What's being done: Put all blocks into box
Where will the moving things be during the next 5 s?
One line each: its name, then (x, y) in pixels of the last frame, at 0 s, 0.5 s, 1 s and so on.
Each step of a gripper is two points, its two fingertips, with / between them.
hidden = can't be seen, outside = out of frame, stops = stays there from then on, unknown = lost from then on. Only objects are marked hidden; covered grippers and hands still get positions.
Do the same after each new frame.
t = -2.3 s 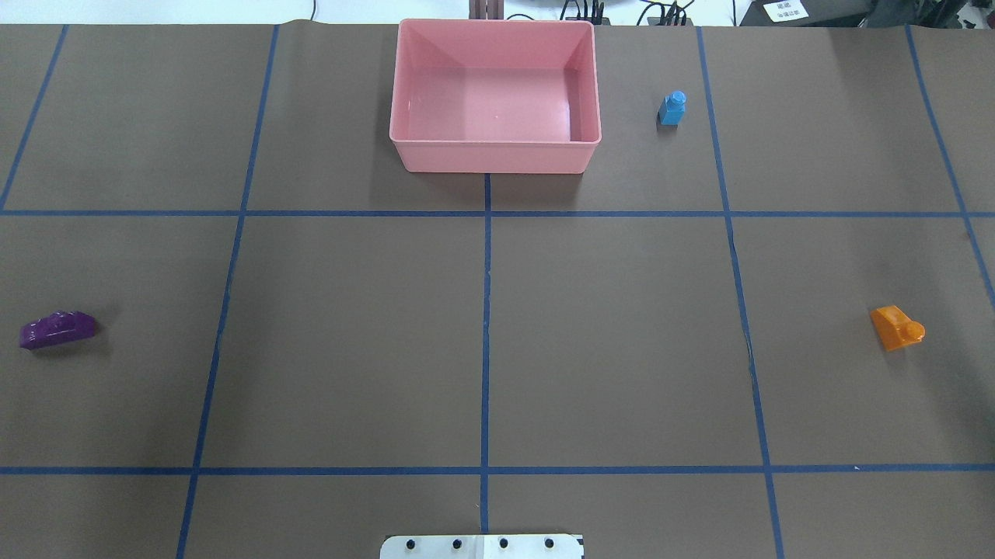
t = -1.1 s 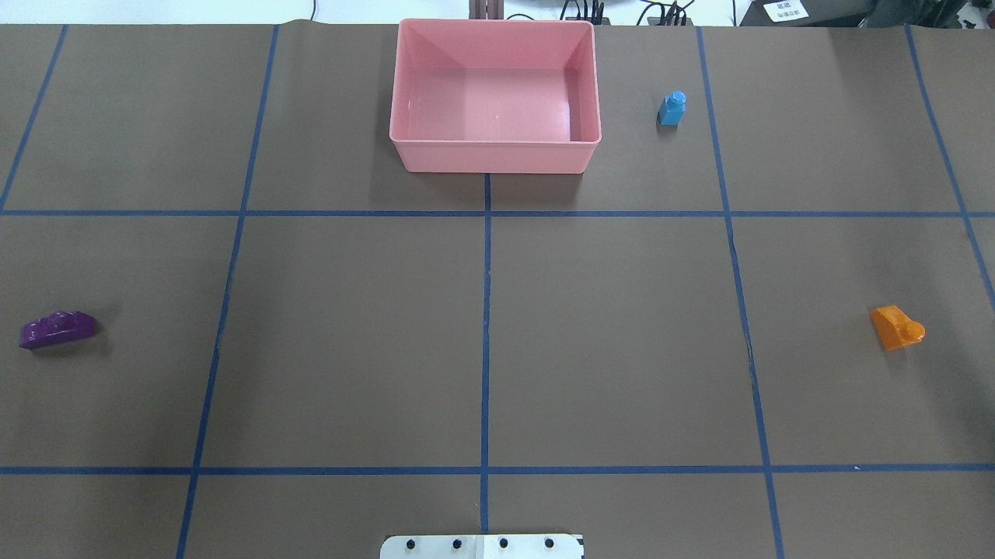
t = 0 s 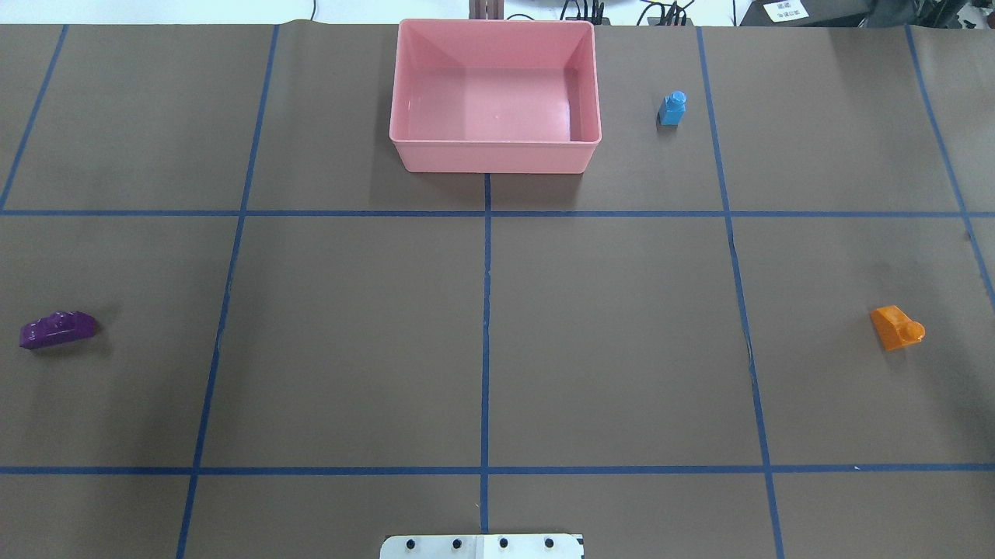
orange block: (897, 328) (897, 328) (897, 328) (897, 328) (897, 328) (897, 328) (899, 331) (852, 265) (746, 137) (644, 70) (567, 54)
robot's left gripper: outside outside outside outside outside outside outside outside/(32, 216) (34, 224)/(76, 247) (39, 263)/(57, 307) (20, 284)/(35, 331)
robot's right gripper: outside outside outside (944, 294)/(984, 288) (871, 311)/(919, 302) (860, 329)/(907, 319) (879, 335)/(897, 331) (846, 272)/(866, 269) (728, 137)/(750, 138) (623, 57)/(644, 63) (549, 49)/(568, 57)

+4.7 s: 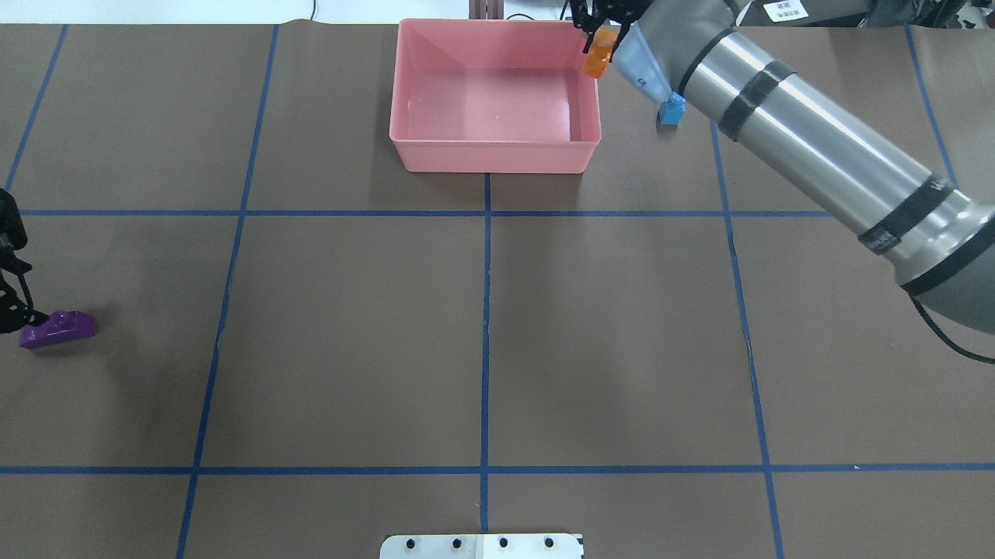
orange block: (599, 53) (541, 66) (508, 120) stops
purple block: (58, 329) (58, 329) (58, 329) (58, 329) (62, 326) (143, 284) (289, 180) (405, 99) (460, 109) (482, 113) (482, 113)
robot's left gripper: (26, 278)/(41, 325) (20, 286)/(34, 333) (36, 297)/(49, 344) (53, 302)/(64, 347) (67, 316)/(72, 333) (147, 273)/(158, 285) (287, 170)/(303, 174) (404, 63)/(425, 62) (440, 52)/(480, 52) (445, 49)/(502, 45) (421, 78)/(484, 73)
robot's right gripper: (576, 50)/(596, 57) (536, 59)/(555, 67) (514, 60)/(561, 81) (559, 41)/(610, 64) (678, 47)/(728, 69) (785, 105)/(835, 121) (896, 190)/(947, 198) (989, 294)/outside outside outside outside

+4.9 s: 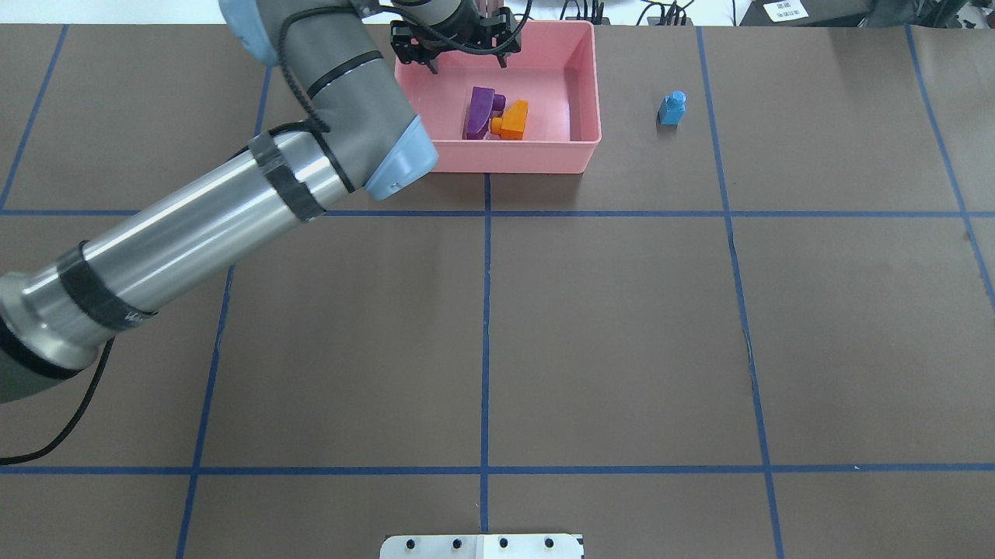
green block: hidden hidden hidden hidden hidden hidden (890, 163) (726, 112) (601, 82) (536, 83) (527, 102)
robot's left gripper: (438, 66)/(499, 61) (359, 127)/(423, 123) (265, 189)/(330, 187) (146, 272)/(212, 284) (84, 368)/(135, 404) (37, 473)/(75, 522) (28, 557)/outside outside outside outside outside
robot's right gripper: outside outside outside outside outside outside (864, 164)/(888, 169) (690, 115)/(713, 123) (570, 74)/(591, 84) (527, 82)/(547, 91) (516, 100)/(536, 108)

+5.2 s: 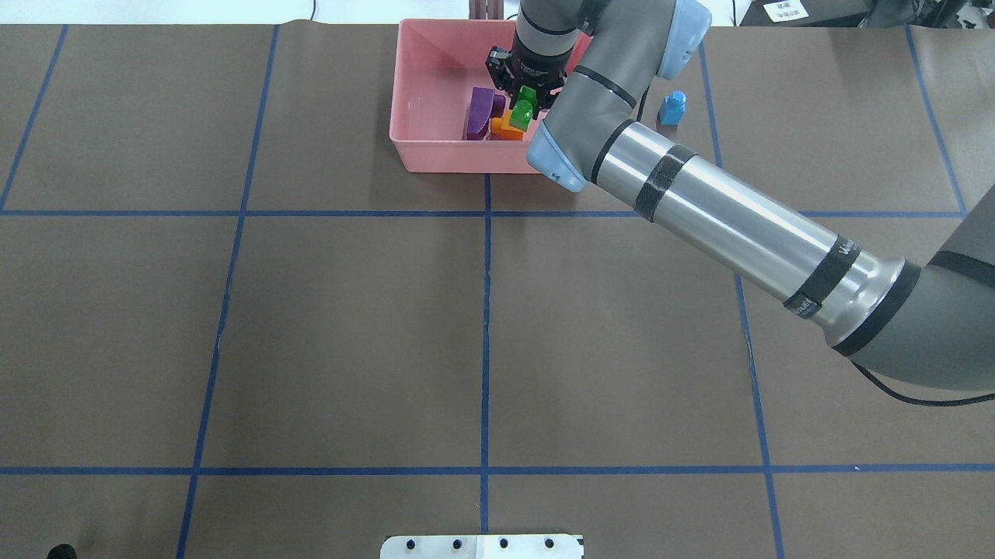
green block: (524, 107) (535, 133) stops
long blue block: hidden hidden hidden hidden (64, 553) (189, 417) (323, 270) (412, 149) (441, 88) (447, 75) (446, 86)
robot's left gripper: outside outside outside outside outside (181, 438)/(197, 454) (328, 238)/(349, 248) (412, 106)/(433, 109) (436, 45)/(457, 45) (427, 26)/(452, 26) (410, 23)/(467, 22)
robot's right gripper: (516, 105)/(535, 113) (502, 100)/(542, 117) (564, 62)/(617, 91) (624, 62)/(677, 92) (656, 58)/(709, 90) (767, 85)/(822, 111) (764, 86)/(819, 103) (705, 53)/(760, 65) (676, 60)/(728, 68) (658, 81)/(709, 87) (651, 102)/(700, 107)

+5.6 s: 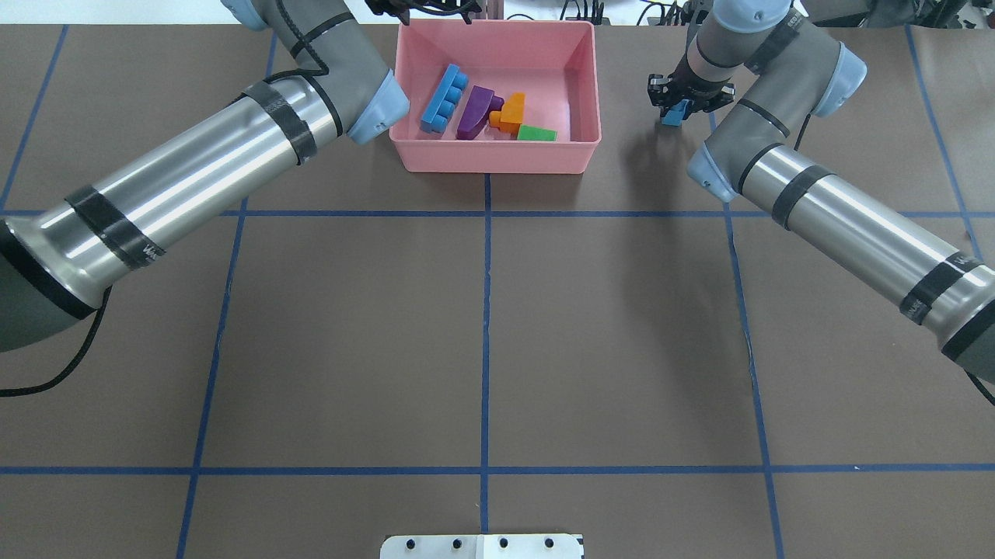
small blue block: (675, 110) (672, 60) (624, 16) (570, 51) (531, 86) (546, 116) stops
robot's left gripper: (408, 17)/(464, 17) outside/(409, 4) (198, 9)/(249, 17) (80, 39)/(134, 50) outside outside outside outside outside outside outside
robot's right gripper: (664, 111)/(683, 114) (658, 39)/(677, 44) (578, 21)/(598, 27) (527, 61)/(547, 68) (518, 80)/(540, 88) (607, 54)/(664, 72) (834, 89)/(900, 97) outside outside outside outside

